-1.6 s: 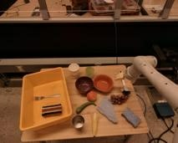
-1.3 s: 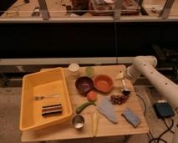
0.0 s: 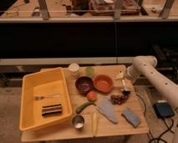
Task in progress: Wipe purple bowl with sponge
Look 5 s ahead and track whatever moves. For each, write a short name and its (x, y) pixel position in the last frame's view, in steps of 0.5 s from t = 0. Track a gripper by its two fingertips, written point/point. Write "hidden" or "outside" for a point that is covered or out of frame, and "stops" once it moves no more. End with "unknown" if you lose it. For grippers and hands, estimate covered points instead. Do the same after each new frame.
blue-grey sponge: (131, 117) (131, 117) (131, 117) (131, 117) (131, 117) (131, 117) (131, 117) (131, 117) (132, 115) (130, 106) (125, 85)
robot's right gripper: (129, 81)/(115, 79) (131, 82)/(116, 81) (135, 94)/(120, 95) (139, 100)/(122, 103) (136, 101)/(119, 104) (133, 107)/(118, 112) (135, 110)/(120, 116) (132, 113)/(123, 117) (128, 115)/(127, 115) (130, 104)/(129, 104) (123, 82)/(122, 82)

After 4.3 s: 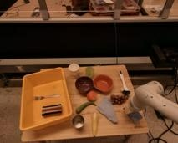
blue-grey sponge: (133, 114) (127, 93) (117, 76) (106, 69) (107, 69) (94, 73) (86, 79) (87, 80) (88, 80) (85, 78) (83, 79)
robot's right gripper: (130, 110)/(129, 111) (127, 90)/(126, 90) (113, 72)/(112, 72) (102, 66)/(101, 66) (102, 67)/(101, 67) (90, 71)/(89, 71) (81, 78)/(80, 78) (82, 79)/(81, 80) (83, 80)/(82, 81) (82, 78)/(81, 79) (77, 78)/(76, 79)

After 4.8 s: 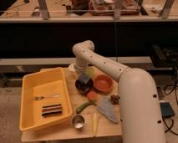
blue-grey sponge: (84, 77) (83, 82) (85, 84) (92, 83) (89, 78) (84, 78) (85, 83) (90, 84) (91, 81) (86, 79) (84, 83)
robot's right gripper: (79, 77)/(78, 77) (76, 80)/(75, 81) (79, 85)/(78, 86) (87, 83)/(86, 84) (84, 77)/(84, 78) (78, 78)/(78, 79) (78, 83)/(78, 84) (85, 85)/(85, 86) (88, 80)/(87, 80) (80, 79)/(80, 79) (78, 82)/(77, 83)

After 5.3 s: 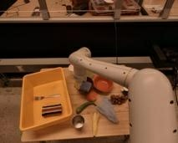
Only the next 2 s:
blue-grey sponge: (85, 85) (91, 84) (92, 80) (84, 80) (86, 85)
robot's right gripper: (80, 86)/(79, 86) (87, 85)/(86, 86) (87, 80)/(86, 81) (79, 81)/(78, 82) (80, 86)/(80, 86)

